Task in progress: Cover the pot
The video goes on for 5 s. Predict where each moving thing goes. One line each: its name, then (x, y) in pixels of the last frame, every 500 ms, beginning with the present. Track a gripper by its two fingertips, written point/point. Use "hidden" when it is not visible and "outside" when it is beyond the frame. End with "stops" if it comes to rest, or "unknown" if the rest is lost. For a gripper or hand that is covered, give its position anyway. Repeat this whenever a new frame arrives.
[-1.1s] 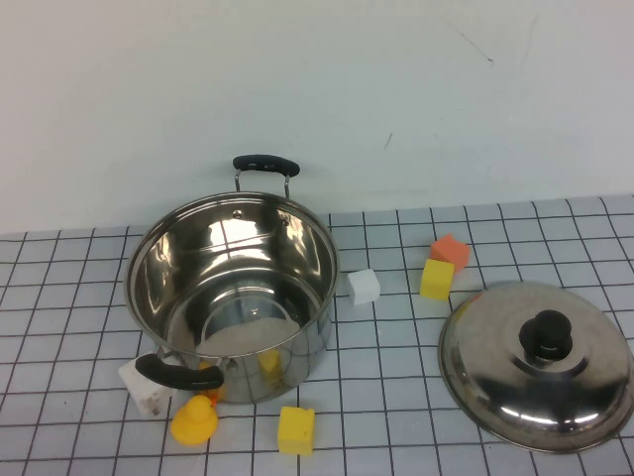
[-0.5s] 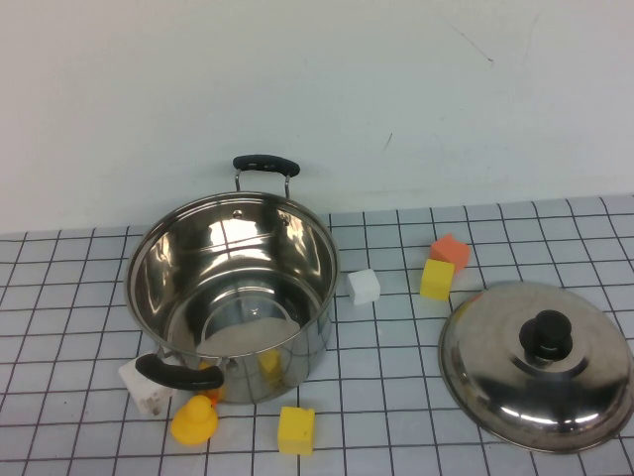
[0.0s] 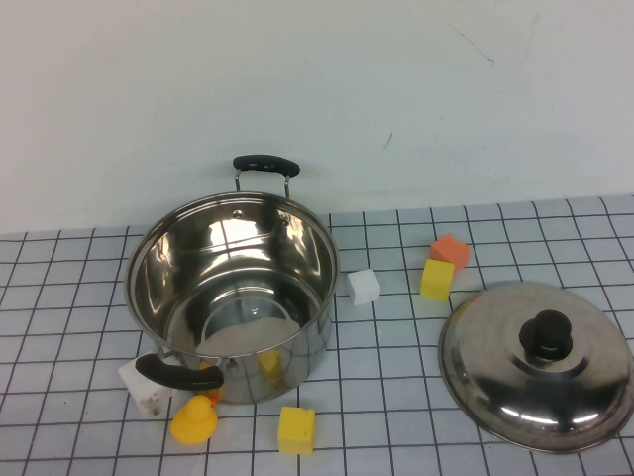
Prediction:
steel lid with black knob: (537, 366) (537, 366) (537, 366) (537, 366) (537, 366) (537, 366) (538, 365) (535, 308) (448, 229) (353, 217) (288, 243)
black robot gripper: outside outside outside outside (592, 244)/(621, 230) (536, 308)/(595, 299) (523, 319)/(571, 314) (541, 254)/(580, 246) (440, 175)/(475, 150) (324, 167)/(354, 137) (252, 198)/(279, 173)

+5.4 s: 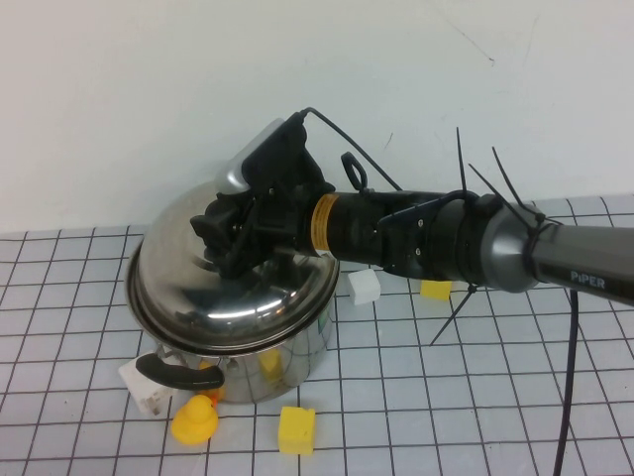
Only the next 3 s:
black robot gripper: (195, 222)/(220, 201) (192, 223)/(219, 202) (188, 222)/(218, 205) (224, 211)/(254, 196) (377, 175)/(390, 152) outside outside

